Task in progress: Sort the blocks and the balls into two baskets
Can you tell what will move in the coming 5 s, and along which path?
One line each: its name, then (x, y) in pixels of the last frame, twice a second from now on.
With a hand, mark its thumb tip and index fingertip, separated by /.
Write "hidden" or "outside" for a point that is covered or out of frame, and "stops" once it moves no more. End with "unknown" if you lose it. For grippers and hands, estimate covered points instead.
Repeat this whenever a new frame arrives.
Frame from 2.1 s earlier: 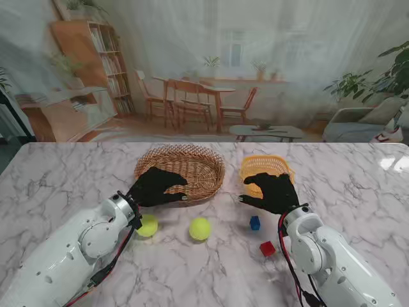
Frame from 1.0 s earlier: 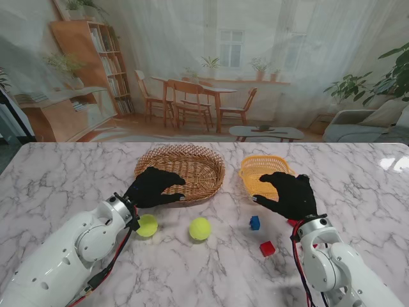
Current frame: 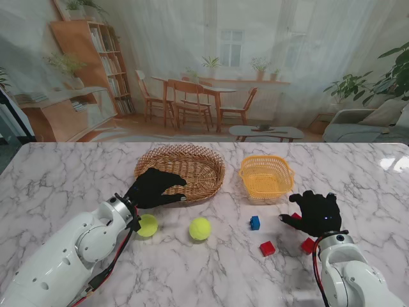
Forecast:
red block: (295, 220) (295, 220) (295, 220) (296, 219) (298, 218) (295, 206) (282, 184) (267, 167) (265, 167) (271, 178) (272, 180)
right robot hand: (280, 217)/(289, 199) (288, 220)/(301, 198) (290, 224)/(301, 202) (291, 224)/(299, 205) (293, 223)/(297, 205) (291, 212)/(293, 193) (278, 191)/(278, 170) (262, 174)/(261, 154) (259, 173)/(259, 155) (257, 174)/(261, 154) (264, 183)/(269, 160)

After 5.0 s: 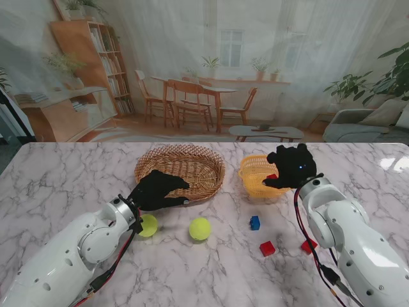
red block: (309, 246) (309, 246) (309, 246) (309, 246) (309, 246) (310, 244) (311, 241) (311, 236) (301, 221) (281, 199) (268, 182)
right robot hand: (263, 182)/(268, 159) (276, 214)/(283, 190) (292, 236)/(300, 210) (301, 244)/(310, 220) (304, 251)/(313, 228) (305, 249)/(313, 230) (307, 247)/(312, 229) (307, 243)/(311, 223) (297, 228)/(300, 207) (277, 206)/(279, 185) (265, 189)/(265, 169)

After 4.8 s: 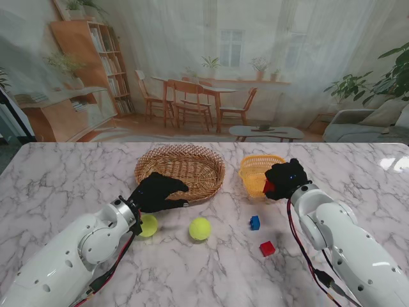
red block: (270, 187) (266, 173) (255, 183) (269, 186) hidden hidden (273, 186) stops
right robot hand: (267, 194)/(267, 174) (263, 179)/(262, 159) (258, 177)/(259, 158) (254, 179)/(256, 158) (245, 189)/(245, 166) (242, 207)/(242, 184) (244, 224)/(243, 201) (249, 231)/(246, 208) (253, 230)/(250, 208) stops

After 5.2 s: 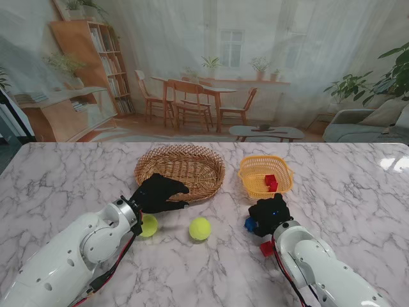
blue block: (251, 224) (250, 224) (251, 224) (251, 222) (250, 212) (258, 187) (260, 177) (258, 184) (266, 187) hidden (266, 187)
right robot hand: (254, 230)/(251, 212) (251, 232)/(246, 213) (249, 231)/(245, 213) (250, 229)/(245, 211) (250, 219)/(243, 200) (257, 195)/(250, 176) (259, 180)/(254, 162) (254, 180)/(253, 160) (252, 185)/(251, 161) (247, 207)/(246, 182) (245, 236)/(244, 208)

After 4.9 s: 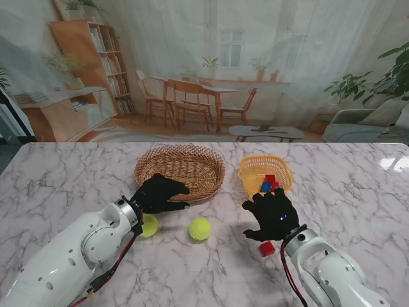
red block: (267, 249) (267, 249) (267, 249) (267, 249) (267, 248) (268, 248) (266, 238) (262, 226) (254, 200) (252, 180) (257, 170)
right robot hand: (244, 233)/(243, 205) (247, 251)/(248, 222) (258, 257)/(256, 229) (262, 258)/(260, 234) (265, 257)/(262, 235) (266, 255)/(262, 235) (265, 245)/(260, 225) (262, 233)/(257, 213) (254, 208)/(248, 188) (253, 187)/(245, 167) (256, 176)/(249, 157)

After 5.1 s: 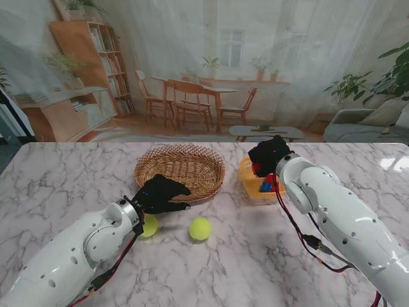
red block: (258, 168) (258, 175) (256, 187) (256, 187) hidden (256, 187) stops
left robot hand: (190, 207)/(190, 193) (190, 207)/(190, 193) (190, 207)/(190, 193) (189, 206)/(189, 192) (187, 205)/(188, 191) (197, 217)/(200, 199) (204, 235)/(212, 211) (205, 252)/(220, 218) (202, 253)/(217, 220) (200, 249)/(215, 223) (197, 245)/(210, 224)
right robot hand: (257, 174)/(251, 155) (256, 178)/(253, 160) (246, 178)/(249, 160) (236, 187)/(241, 168) (236, 208)/(242, 189) (241, 207)/(247, 188) (245, 207)/(251, 187) stops

